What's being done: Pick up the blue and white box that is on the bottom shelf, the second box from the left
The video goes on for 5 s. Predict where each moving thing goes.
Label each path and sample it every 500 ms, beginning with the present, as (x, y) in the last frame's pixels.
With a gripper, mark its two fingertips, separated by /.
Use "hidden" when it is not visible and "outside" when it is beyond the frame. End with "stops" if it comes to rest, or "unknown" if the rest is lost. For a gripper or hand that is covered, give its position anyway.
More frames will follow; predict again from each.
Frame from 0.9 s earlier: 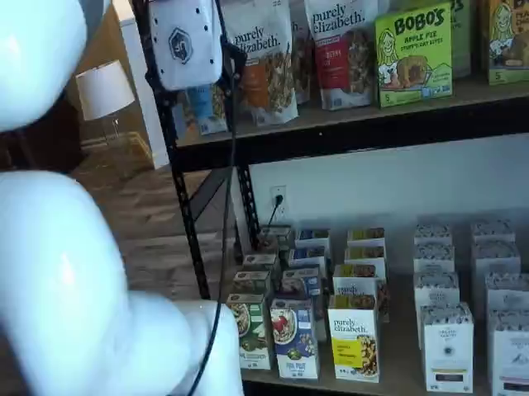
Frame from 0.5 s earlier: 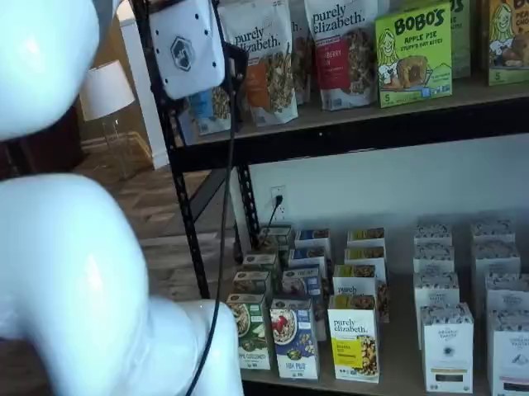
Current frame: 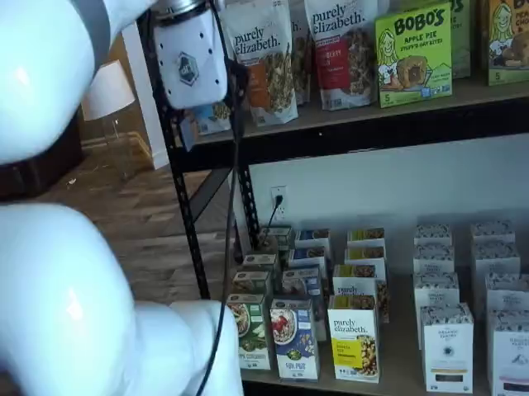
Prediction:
gripper: (191, 143)/(237, 136) (198, 167)/(241, 163) (206, 202)/(247, 200) (212, 223)/(252, 222) (216, 243)/(253, 242) (222, 262)/(258, 263) (232, 277)/(267, 278) (240, 287)/(275, 288) (246, 296)/(281, 296) (249, 304)/(283, 304) (253, 308)/(286, 308)

